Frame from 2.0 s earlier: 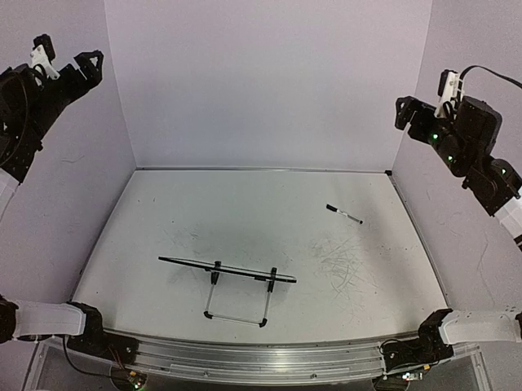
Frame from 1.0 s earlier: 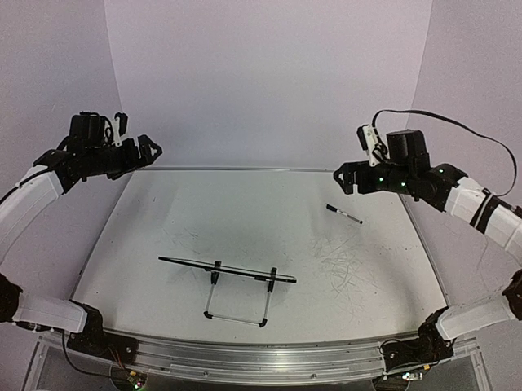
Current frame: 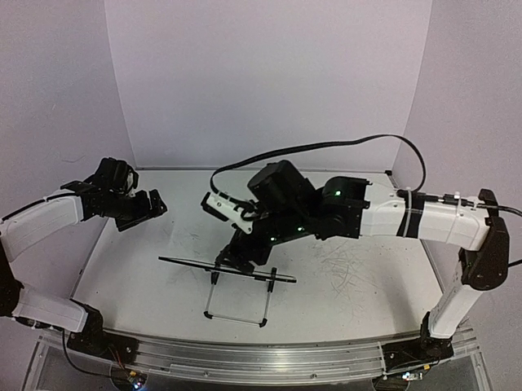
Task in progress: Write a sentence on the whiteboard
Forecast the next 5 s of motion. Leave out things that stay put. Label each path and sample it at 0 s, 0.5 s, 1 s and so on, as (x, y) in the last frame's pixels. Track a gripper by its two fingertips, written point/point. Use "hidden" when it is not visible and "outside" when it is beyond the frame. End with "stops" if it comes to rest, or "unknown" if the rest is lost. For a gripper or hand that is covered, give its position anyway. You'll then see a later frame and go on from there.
small whiteboard on stand: (229, 274) (229, 274) (234, 270) (237, 267) (241, 263) (245, 260) (246, 256) (243, 256) (243, 254) (244, 252) (244, 249)
left gripper: (166, 210)/(162, 204) (166, 208)/(162, 202) (164, 203)/(160, 198) (162, 197)/(158, 192) (169, 204)/(165, 199) (182, 219)/(178, 214) (188, 245)/(185, 239) (196, 267)/(192, 261) (201, 270)/(197, 264) (206, 271)/(202, 265) (211, 269)/(207, 262)
right gripper: (215, 264)/(222, 257) (214, 275)/(219, 261) (220, 271)/(223, 263) (226, 267)/(229, 261) (231, 263)/(234, 257) (236, 258)/(239, 253) (234, 252)/(238, 248) (226, 250)/(230, 245) (224, 250)/(228, 244) (223, 250)/(228, 243) (229, 237)/(234, 230)

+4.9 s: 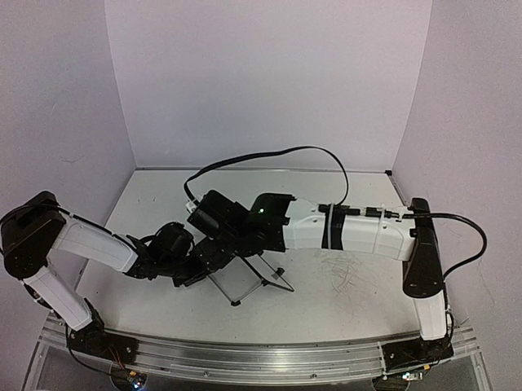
small whiteboard on stand: (244, 251) (246, 242) (256, 232) (259, 231) (258, 231) (254, 226) (254, 223) (265, 222) (272, 224) (272, 226) (271, 228)
left gripper: (210, 272)/(205, 266) (218, 255)/(214, 250) (238, 238)/(235, 234) (211, 224)/(209, 219) (199, 193)/(195, 189) (195, 187)/(192, 182) (193, 183)/(189, 178) (200, 183)/(196, 179) (209, 189)/(205, 185) stops
right gripper: (223, 250)/(228, 243) (254, 187)/(260, 180) (284, 220)/(289, 214) (292, 234)/(295, 228) (284, 233)/(286, 229) (283, 233)/(284, 229) (288, 241)/(290, 236) (298, 256)/(300, 251) (310, 253)/(312, 248) (326, 228)/(329, 224) (343, 204)/(346, 199)

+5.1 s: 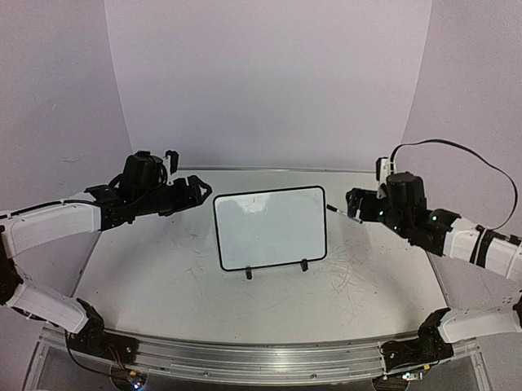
left gripper: (212, 191)/(208, 187) (211, 190)/(207, 186) (213, 198)/(209, 194) (214, 203)/(210, 198) (211, 196)/(207, 192) (208, 193)/(204, 188) (206, 192)/(202, 187) (207, 193)/(203, 189) (207, 195)/(203, 191) (210, 200)/(206, 196) (211, 203)/(207, 199)
right gripper: (347, 199)/(350, 194) (349, 193)/(353, 188) (336, 215)/(340, 211) (323, 246)/(328, 240) (296, 269)/(301, 264) (300, 268)/(304, 263) (303, 264)/(307, 260) (318, 247)/(322, 242) (332, 230)/(336, 226) (339, 217)/(344, 214) (343, 211)/(350, 209)

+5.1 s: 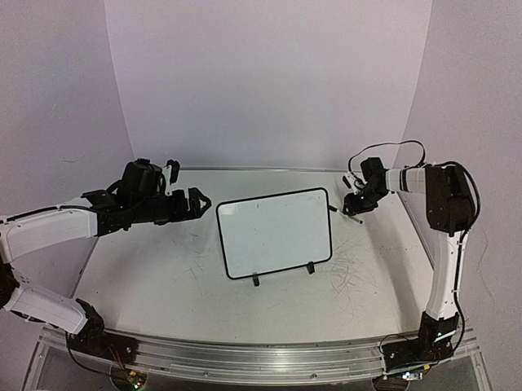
white marker: (345, 214) (346, 214) (354, 197) (352, 163) (295, 209) (275, 224) (278, 219) (277, 217) (269, 201) (263, 173) (269, 153)
dark blue marker cap: (332, 209) (334, 207) (346, 184) (346, 143) (279, 195) (256, 211) (259, 204) (258, 203) (248, 190) (239, 167) (240, 150)
left gripper: (211, 204)/(207, 199) (210, 203)/(206, 199) (206, 199)/(202, 194) (214, 191)/(210, 186) (250, 198)/(249, 192) (265, 203)/(264, 197) (265, 207)/(264, 202) (263, 205)/(262, 201) (253, 192)/(252, 188) (243, 168)/(242, 164) (244, 151)/(242, 147)
right gripper: (343, 213)/(350, 212) (343, 215)/(347, 212) (351, 197)/(354, 194) (349, 163)/(352, 160) (291, 210)/(294, 206) (271, 224)/(273, 219) (273, 219)/(275, 213) (274, 223)/(280, 212) (282, 224)/(288, 214) (284, 211)/(287, 207) (273, 190)/(277, 185)

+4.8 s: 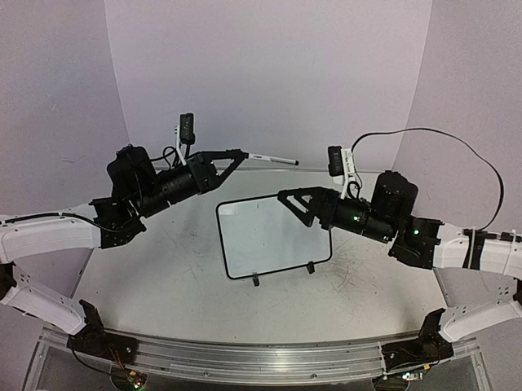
white marker: (267, 159) (271, 147) (272, 146) (276, 156) (282, 170) (282, 183) (280, 190) (281, 183) stops
dark blue marker cap: (240, 155) (241, 145) (241, 144) (249, 158) (259, 178) (261, 195) (261, 202) (260, 200) (260, 200) stops
left gripper: (244, 156)/(242, 152) (244, 146)/(241, 142) (245, 146)/(243, 142) (246, 161)/(244, 156) (248, 180)/(246, 175) (260, 204)/(258, 198) (263, 212)/(262, 204) (263, 207)/(261, 201) (263, 208)/(261, 202) (262, 210)/(261, 204) (261, 212)/(259, 205)
right gripper: (278, 197)/(281, 192) (268, 183)/(271, 177) (272, 161)/(277, 153) (277, 159)/(281, 152) (282, 165)/(284, 160) (280, 177)/(282, 171) (277, 184)/(279, 177) (273, 191)/(276, 186) (267, 190)/(270, 185) (264, 194)/(267, 190) (263, 194)/(266, 189)

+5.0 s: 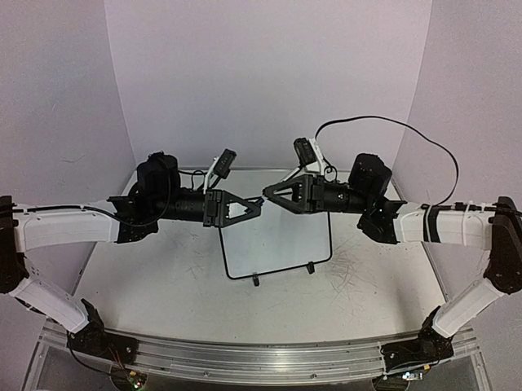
white marker: (279, 184) (276, 187) (275, 188) (276, 204) (276, 210) (276, 215) (276, 220) (277, 221) (277, 220) (282, 216) (310, 199)
dark blue marker cap: (258, 203) (254, 204) (254, 206) (254, 219) (254, 224) (254, 229) (255, 233) (255, 234) (255, 233) (251, 232) (228, 228)
left gripper: (261, 212)/(259, 205) (257, 213)/(255, 207) (257, 214)/(255, 209) (255, 227)/(254, 221) (255, 232)/(254, 226) (255, 237)/(255, 230) (256, 241)/(255, 234) (256, 242)/(255, 235) (256, 242)/(255, 235) (252, 240)/(252, 234) (231, 235)/(231, 229)
right gripper: (263, 193)/(266, 189) (263, 200)/(265, 191) (265, 200)/(262, 192) (269, 209)/(266, 203) (271, 213)/(268, 206) (272, 217)/(269, 211) (272, 226)/(269, 220) (272, 229)/(269, 223) (271, 228)/(268, 222) (275, 222)/(273, 217) (306, 202)/(304, 197)

